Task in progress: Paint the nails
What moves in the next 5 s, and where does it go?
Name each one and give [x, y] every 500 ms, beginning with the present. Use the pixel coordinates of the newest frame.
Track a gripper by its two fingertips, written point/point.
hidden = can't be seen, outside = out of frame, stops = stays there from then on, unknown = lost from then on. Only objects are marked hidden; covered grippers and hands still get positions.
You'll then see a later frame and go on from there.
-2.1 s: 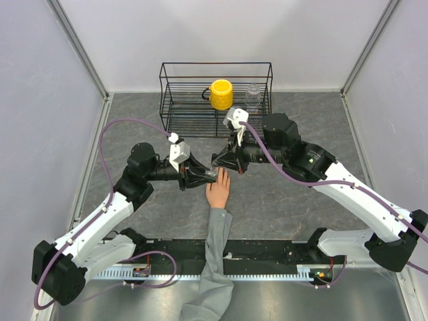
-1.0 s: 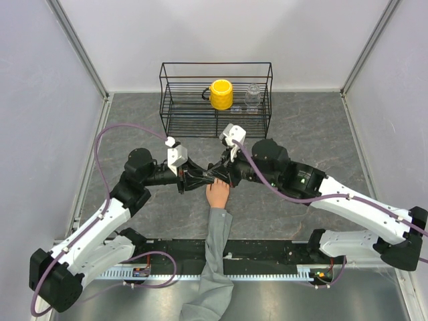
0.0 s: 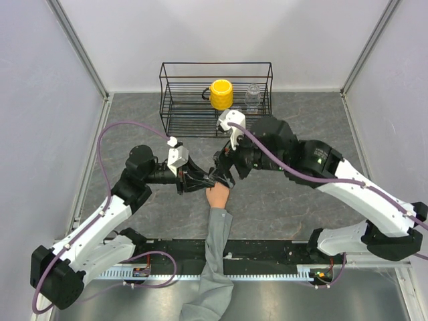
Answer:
nail polish bottle with black cap: [211, 176] [210, 182] [210, 183] hidden hidden [206, 181] [206, 183] [206, 176] [206, 165] hidden [210, 168]
robot's left gripper: [214, 181]/[214, 184] [214, 188]/[213, 191] [214, 187]/[214, 190] [204, 176]/[205, 179] [205, 170]/[206, 173] [212, 183]/[211, 186] [211, 189]/[210, 192] [211, 190]/[210, 193] [213, 170]/[213, 173] [208, 169]/[209, 172] [213, 167]/[214, 170]
robot's right gripper: [210, 176]/[224, 157] [210, 183]/[213, 173] [209, 179]/[209, 178] [200, 170]/[200, 170] [193, 175]/[212, 167] [211, 182]/[222, 162] [203, 190]/[205, 178] [202, 182]/[203, 179] [205, 161]/[206, 160] [202, 161]/[204, 160] [197, 174]/[223, 157]

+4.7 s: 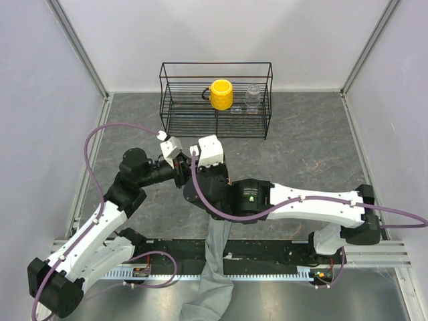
nail polish bottle with black cap: hidden [210, 168] [209, 180] [208, 177] hidden hidden [206, 181] [207, 186] [206, 181] hidden hidden
robot's left gripper: [207, 167]/[208, 169] [216, 173]/[216, 176] [216, 185]/[214, 188] [215, 186]/[214, 189] [206, 169]/[207, 172] [208, 165]/[209, 168] [214, 186]/[213, 189] [214, 192]/[212, 195] [214, 191]/[213, 194] [208, 177]/[208, 179] [209, 167]/[209, 170]
robot's right gripper: [196, 165]/[210, 161] [209, 166]/[231, 149] [202, 185]/[206, 174] [204, 179]/[205, 175] [196, 163]/[200, 161] [192, 173]/[216, 159] [207, 193]/[215, 171] [204, 191]/[208, 175] [202, 180]/[202, 180] [201, 169]/[201, 169] [203, 175]/[226, 160]

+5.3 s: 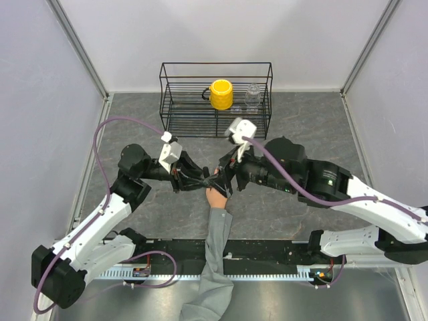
nail polish bottle with black cap: [206, 176] [208, 186] hidden hidden [208, 177] [209, 185] [209, 183] hidden [210, 179] [210, 182] [210, 183]
robot's left gripper: [214, 181]/[213, 184] [215, 193]/[214, 196] [216, 178]/[216, 181] [211, 172]/[212, 175] [216, 183]/[216, 186] [216, 191]/[215, 195] [216, 180]/[216, 183] [208, 171]/[209, 174] [213, 174]/[214, 178] [216, 188]/[216, 191] [216, 183]/[215, 187]
robot's right gripper: [205, 179]/[219, 160] [203, 186]/[205, 180] [207, 172]/[209, 171] [202, 168]/[218, 162] [207, 184]/[219, 168] [205, 185]/[209, 175] [208, 173]/[208, 173] [200, 166]/[209, 162] [202, 180]/[219, 163] [206, 181]/[211, 172] [205, 177]/[206, 174]

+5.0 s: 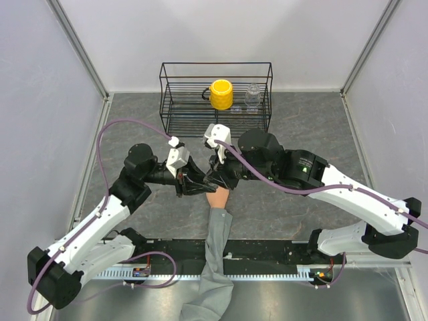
nail polish bottle with black cap: [210, 183] hidden hidden [211, 185] [213, 187] hidden [205, 166] [211, 180] [213, 185] [221, 173] hidden
robot's left gripper: [216, 185]/[216, 188] [205, 169]/[206, 172] [209, 168]/[210, 171] [219, 193]/[218, 196] [218, 195]/[217, 198] [211, 174]/[212, 177] [207, 166]/[209, 169] [218, 186]/[218, 189] [219, 192]/[218, 195] [219, 177]/[218, 194] [190, 147]/[204, 169]
robot's right gripper: [205, 178]/[207, 175] [197, 163]/[200, 162] [200, 172]/[220, 162] [208, 182]/[217, 170] [209, 184]/[209, 182] [207, 167]/[207, 167] [203, 175]/[219, 166] [210, 186]/[220, 171] [210, 184]/[215, 176] [215, 173]/[215, 173] [299, 140]/[299, 140]

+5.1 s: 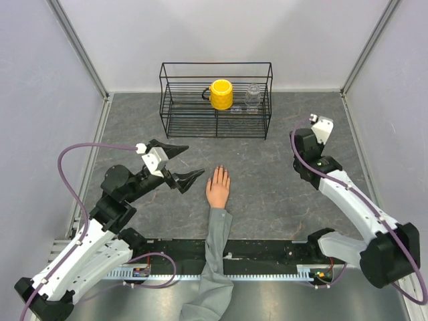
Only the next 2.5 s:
robot's left gripper: [190, 147]/[204, 168] [191, 148]/[205, 169] [191, 148]/[205, 169] [191, 148]/[204, 169] [190, 147]/[204, 167] [172, 131]/[190, 152]
robot's right gripper: [309, 150]/[309, 150] [318, 155]/[318, 155] [315, 159]/[315, 159] [309, 158]/[316, 161] [306, 134]/[329, 143] [343, 90]/[373, 101]

